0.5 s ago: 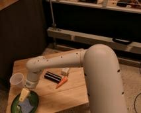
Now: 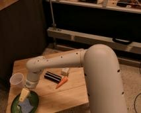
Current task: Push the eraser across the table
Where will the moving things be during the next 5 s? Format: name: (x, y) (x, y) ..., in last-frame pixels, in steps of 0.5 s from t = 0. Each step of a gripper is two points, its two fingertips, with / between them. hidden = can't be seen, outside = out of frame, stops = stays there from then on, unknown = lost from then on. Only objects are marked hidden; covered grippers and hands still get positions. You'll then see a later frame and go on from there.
robot's right gripper: (20, 102)/(31, 89) (20, 102)/(31, 89) (20, 102)/(31, 89) (20, 102)/(31, 89) (21, 102)/(32, 88) (27, 89)/(39, 77) (34, 78)/(46, 68) (35, 79)/(46, 69) (39, 74)/(49, 64) (43, 68)/(52, 62) (45, 68)/(47, 66)

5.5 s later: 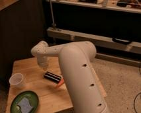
black striped eraser: (53, 77) (53, 77) (53, 77) (53, 77) (53, 78) (54, 78) (56, 79) (59, 80) (62, 81) (66, 83) (70, 85)
orange toy carrot: (62, 82) (62, 82) (62, 82) (62, 82) (63, 82) (63, 83) (64, 84) (66, 86) (69, 88) (74, 91) hidden
robot's right gripper: (44, 69)/(45, 68) (42, 70)/(42, 70) (41, 72)/(41, 71) (42, 73)/(43, 73) (42, 74)/(43, 73) (42, 75)/(43, 74) (45, 75)/(46, 75) (48, 76)/(49, 75) (51, 77)/(52, 77) (56, 79)/(56, 78) (60, 81)/(60, 81)

